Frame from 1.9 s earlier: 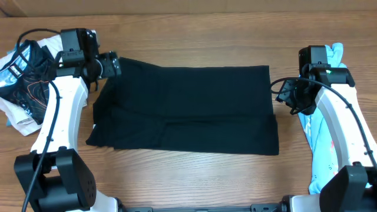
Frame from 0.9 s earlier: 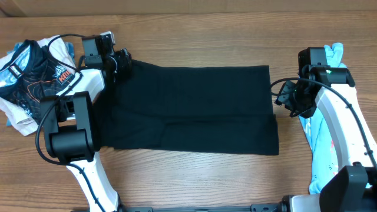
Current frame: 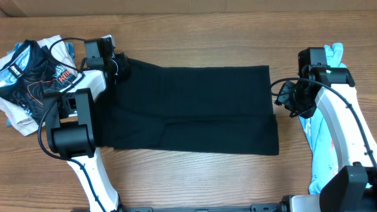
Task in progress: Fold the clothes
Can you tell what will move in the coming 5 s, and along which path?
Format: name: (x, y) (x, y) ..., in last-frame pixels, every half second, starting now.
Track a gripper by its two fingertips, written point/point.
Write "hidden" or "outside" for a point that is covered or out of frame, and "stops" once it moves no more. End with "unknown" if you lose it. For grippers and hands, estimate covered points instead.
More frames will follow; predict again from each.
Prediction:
robot's left gripper: (118, 63)/(128, 60) (129, 60)/(129, 60) (125, 53)/(126, 53) (118, 50)/(124, 48) (121, 56)/(127, 54) (115, 32)/(121, 29) (126, 52)/(131, 50) (131, 53)/(132, 52) (132, 53)/(132, 53) (126, 42)/(127, 42) (126, 51)/(126, 51)
robot's right gripper: (279, 103)/(295, 110) (280, 104)/(295, 111) (280, 103)/(295, 110) (280, 103)/(295, 110) (279, 102)/(294, 110) (278, 103)/(293, 110) (278, 103)/(293, 110) (278, 103)/(293, 111) (278, 86)/(292, 93) (273, 71)/(285, 76) (266, 64)/(279, 70)

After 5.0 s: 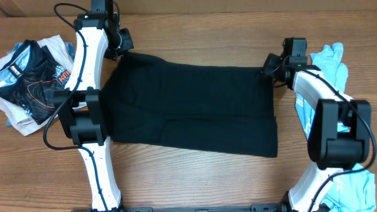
black t-shirt: (184, 105) (184, 105) (184, 105) (184, 105) (184, 105) (184, 113) (185, 119) (186, 122) stops
robot's left gripper: (126, 51)/(126, 51) (125, 53)/(126, 52) (125, 53)/(125, 53) (123, 53)/(123, 53) (114, 47)/(114, 47) (109, 69)/(109, 69) (110, 82)/(110, 82) (113, 100)/(113, 100) (112, 112)/(112, 112) (108, 118)/(108, 118) (108, 122)/(108, 122)
robot's right gripper: (266, 64)/(279, 70) (266, 63)/(277, 67) (269, 67)/(273, 69) (272, 71)/(272, 71) (284, 70)/(284, 70) (287, 92)/(287, 92) (284, 109)/(284, 109) (285, 116)/(285, 116) (281, 119)/(281, 119) (280, 123)/(280, 123) (280, 124)/(281, 124)

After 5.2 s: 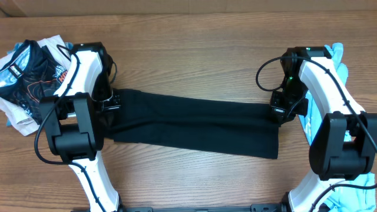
black t-shirt: (186, 124) (186, 124) (186, 124) (186, 124) (186, 124) (186, 124) (189, 122) (208, 115) (208, 113) (195, 115) (184, 116)
robot's left gripper: (110, 126)/(110, 126) (110, 130)/(110, 130) (111, 135)/(112, 135) (109, 128)/(115, 126) (101, 108)/(110, 106) (98, 103)/(110, 99) stops
robot's right gripper: (280, 124)/(281, 124) (279, 124)/(283, 125) (279, 123)/(283, 124) (276, 121)/(284, 123) (276, 115)/(286, 118) (268, 129)/(281, 133) (259, 132)/(259, 132) (288, 110)/(289, 111) (262, 96)/(263, 96) (226, 103)/(227, 103) (216, 108)/(216, 108)

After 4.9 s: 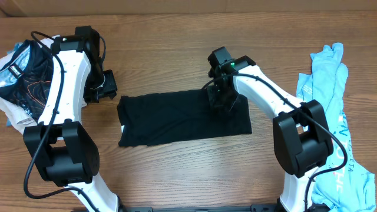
black t-shirt: (184, 116) (184, 116) (180, 116) (178, 117) (178, 117) (178, 117) (178, 117) (178, 117) (178, 116) (168, 114) (147, 108)
robot's left gripper: (99, 102)/(111, 98) (99, 102)/(111, 98) (99, 102)/(111, 98) (99, 102)/(112, 98) (108, 105)/(124, 100) (118, 122)/(134, 118) (114, 123)/(137, 118) (111, 124)/(135, 119) (118, 123)/(130, 119) (116, 122)/(117, 121) (95, 95)/(95, 95)
robot's right gripper: (216, 106)/(217, 106) (215, 111)/(216, 111) (196, 116)/(206, 114) (196, 116)/(205, 114) (218, 96)/(229, 95) (229, 94)/(240, 93) (229, 96)/(241, 96) (230, 97)/(241, 97) (230, 98)/(242, 98) (231, 98)/(242, 98) (230, 96)/(241, 95)

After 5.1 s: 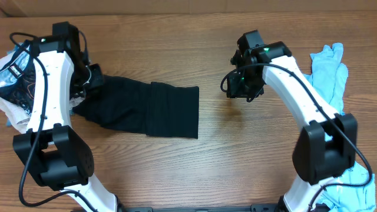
black t-shirt: (143, 107) (158, 110) (164, 111) (167, 112) (169, 112) (170, 111) (171, 111) (172, 111) (172, 110) (172, 110) (170, 116)
robot's left gripper: (99, 93)/(99, 93) (131, 89)/(132, 89) (150, 89)/(152, 89) (161, 92)/(164, 91) (177, 102)/(178, 102) (182, 100)/(186, 100) (185, 101)/(191, 101) (188, 102)/(198, 102) (163, 75)/(172, 75) (160, 80)/(169, 80) (155, 91)/(161, 92)
robot's right gripper: (229, 97)/(239, 97) (223, 106)/(232, 106) (215, 109)/(224, 108) (211, 111)/(220, 110) (211, 111)/(220, 110) (211, 111)/(220, 110) (206, 109)/(216, 108) (205, 107)/(214, 108) (210, 100)/(219, 101) (187, 108)/(194, 109) (195, 129)/(203, 130)

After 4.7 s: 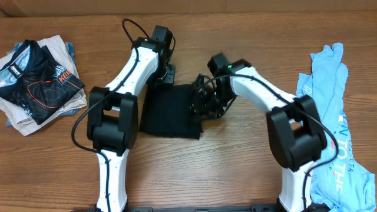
black t-shirt: (171, 111) (168, 120) (165, 119) (163, 118) (163, 118) (162, 116) (165, 115) (166, 114) stops
robot's left gripper: (157, 82)/(168, 83) (148, 104)/(152, 104) (140, 112)/(140, 112) (123, 86)/(143, 85) (142, 95)/(142, 96) (148, 113)/(149, 113) (150, 116)/(150, 116) (152, 110)/(153, 110) (152, 110)/(153, 109) (152, 110)/(153, 109) (149, 109)/(150, 109)
robot's right gripper: (188, 119)/(196, 120) (198, 126)/(206, 127) (228, 104)/(237, 105) (199, 109)/(207, 110) (177, 129)/(185, 128) (184, 128)/(192, 128) (205, 109)/(212, 110) (182, 117)/(186, 118) (157, 143)/(162, 142) (164, 141)/(170, 140) (166, 140)/(173, 140)

